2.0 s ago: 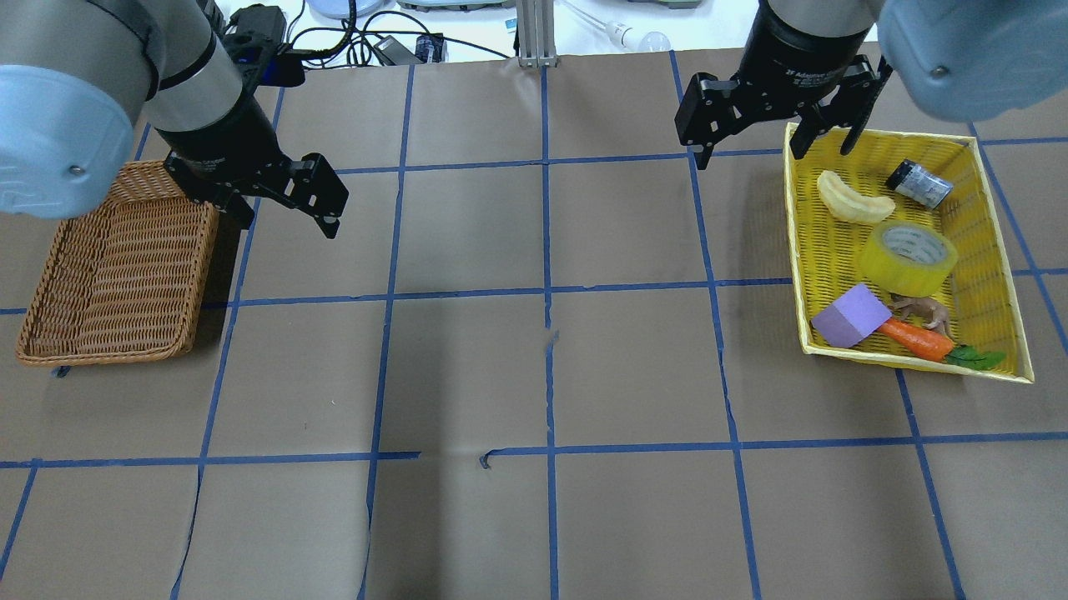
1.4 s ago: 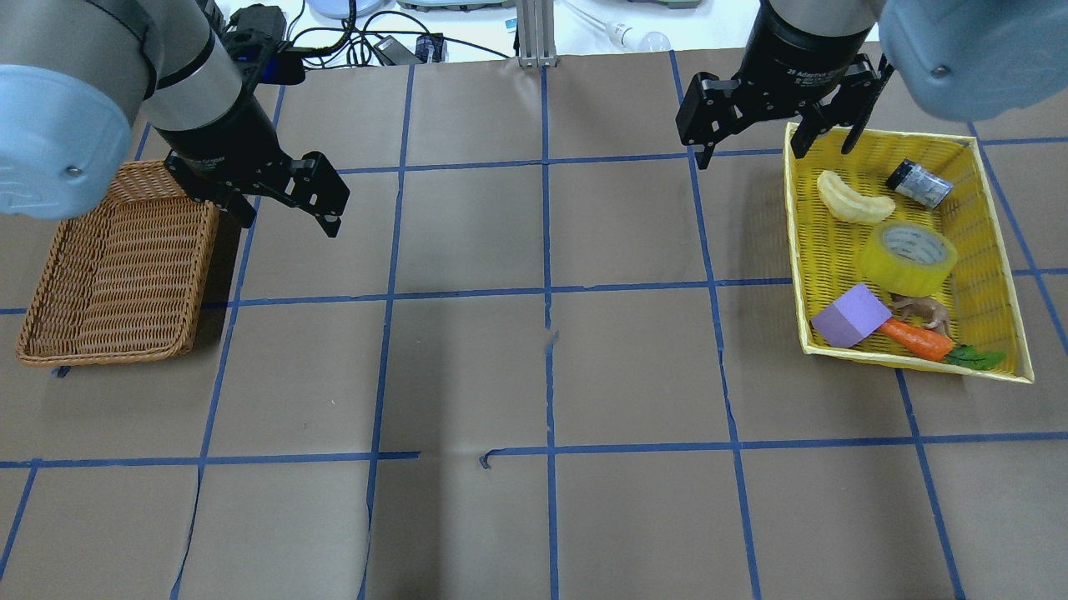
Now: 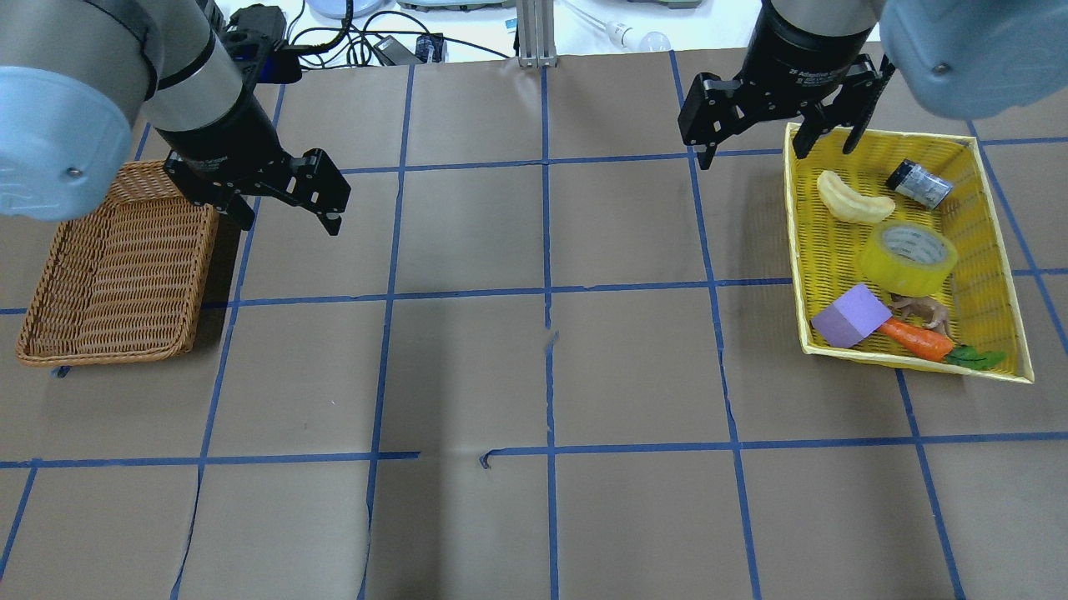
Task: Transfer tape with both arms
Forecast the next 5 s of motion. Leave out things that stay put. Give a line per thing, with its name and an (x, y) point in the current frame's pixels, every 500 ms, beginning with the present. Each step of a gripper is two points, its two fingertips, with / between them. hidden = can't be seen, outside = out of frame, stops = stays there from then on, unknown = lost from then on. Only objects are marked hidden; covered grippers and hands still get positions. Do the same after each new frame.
yellow tape roll: (908, 258) (908, 258) (908, 258) (908, 258) (908, 258) (908, 258) (908, 258) (908, 259) (906, 261) (911, 247) (833, 231)
robot's right gripper: (706, 161)/(794, 151) (708, 160)/(797, 150) (712, 159)/(802, 150) (733, 154)/(823, 148) (802, 151)/(889, 145) (881, 196)/(948, 180) (896, 260)/(943, 237) (888, 278)/(924, 257) (886, 282)/(912, 267) (893, 267)/(903, 261) (818, 214)/(830, 208)

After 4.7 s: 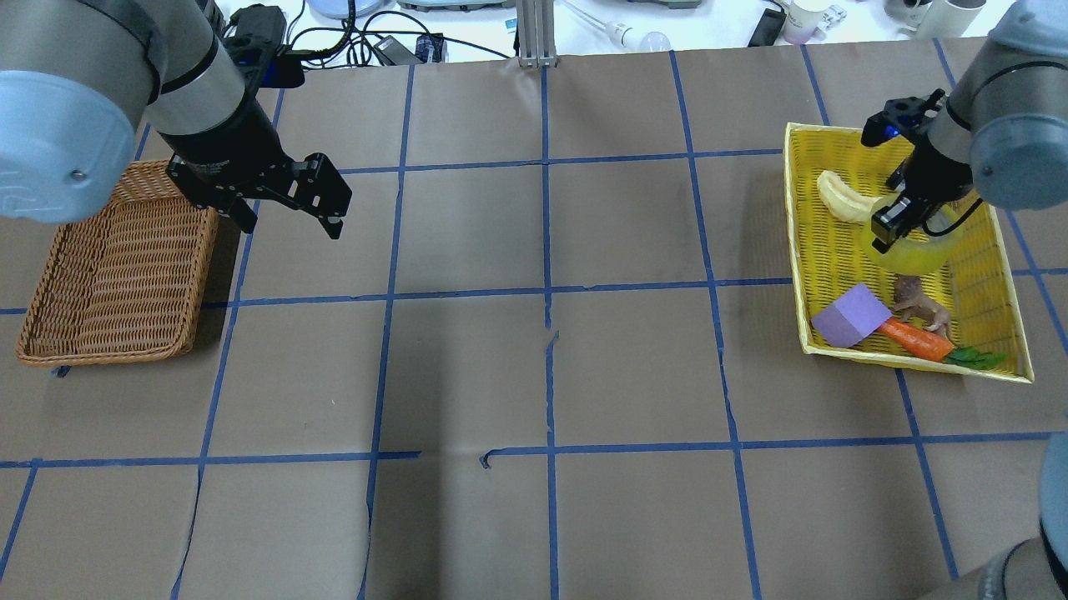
yellow tape roll: (914, 238) (772, 226) (642, 227) (552, 258) (541, 265) (537, 244) (537, 234) stops
robot's left gripper: (257, 228)/(335, 233) (257, 227)/(335, 232) (256, 229)/(334, 234) (256, 230)/(334, 235) (256, 230)/(334, 235) (256, 230)/(334, 235) (256, 230)/(334, 235) (256, 230)/(334, 235) (258, 228)/(336, 232) (290, 211)/(366, 207) (369, 197)/(437, 190)
robot's right gripper: (879, 244)/(890, 238) (748, 204)/(761, 198) (593, 223)/(606, 219) (519, 259)/(532, 254) (509, 266)/(521, 261) (500, 238)/(512, 233) (506, 235)/(517, 230) (500, 233)/(533, 218) (523, 197)/(583, 172) (625, 191)/(705, 168) (692, 175)/(783, 165)

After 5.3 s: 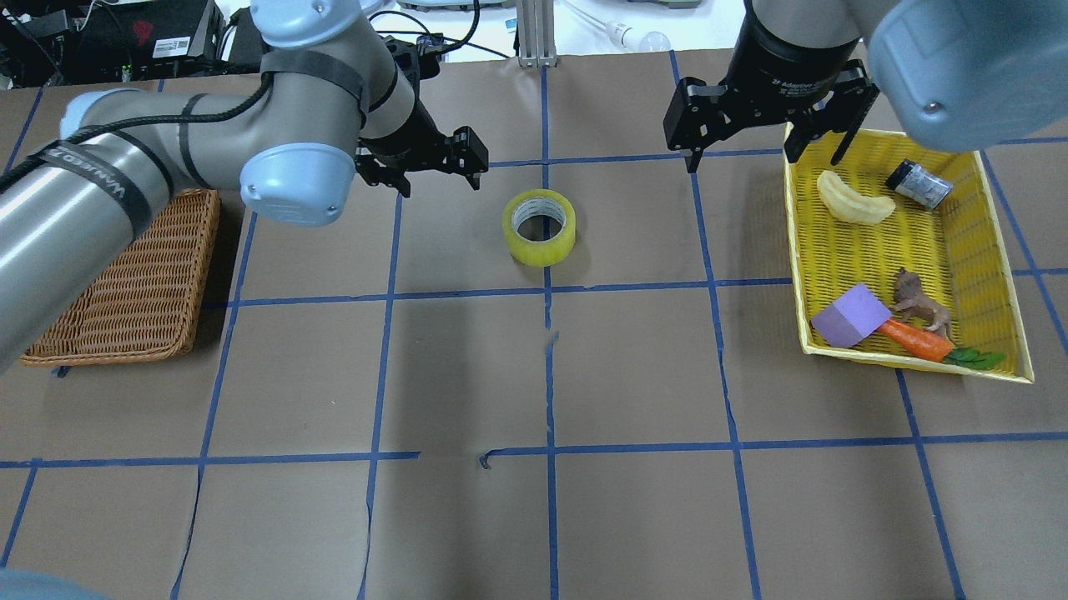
yellow tape roll: (539, 228) (539, 228) (539, 228) (532, 227) (482, 214) (352, 195) (255, 203) (206, 232) (156, 262) (145, 273) (145, 273)
robot's left gripper: (410, 193)/(473, 185) (461, 207)/(515, 197) (484, 234)/(536, 225) (487, 241)/(513, 238) (466, 231)/(479, 230) (331, 191)/(345, 192) (137, 210)/(152, 210) (45, 236)/(59, 237) (96, 261)/(109, 262) (83, 250)/(126, 254) (77, 215)/(138, 212)

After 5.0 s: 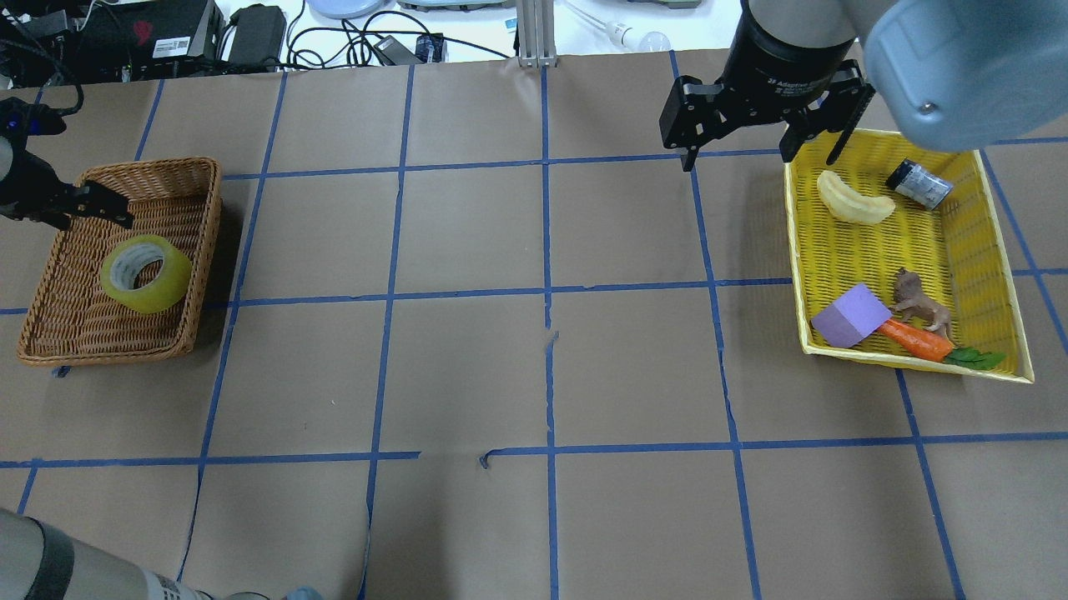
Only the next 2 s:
robot's left gripper: (77, 215)/(138, 212) (135, 188)/(204, 182) (223, 206)/(298, 205) (298, 223)/(375, 226) (305, 232)/(384, 236)

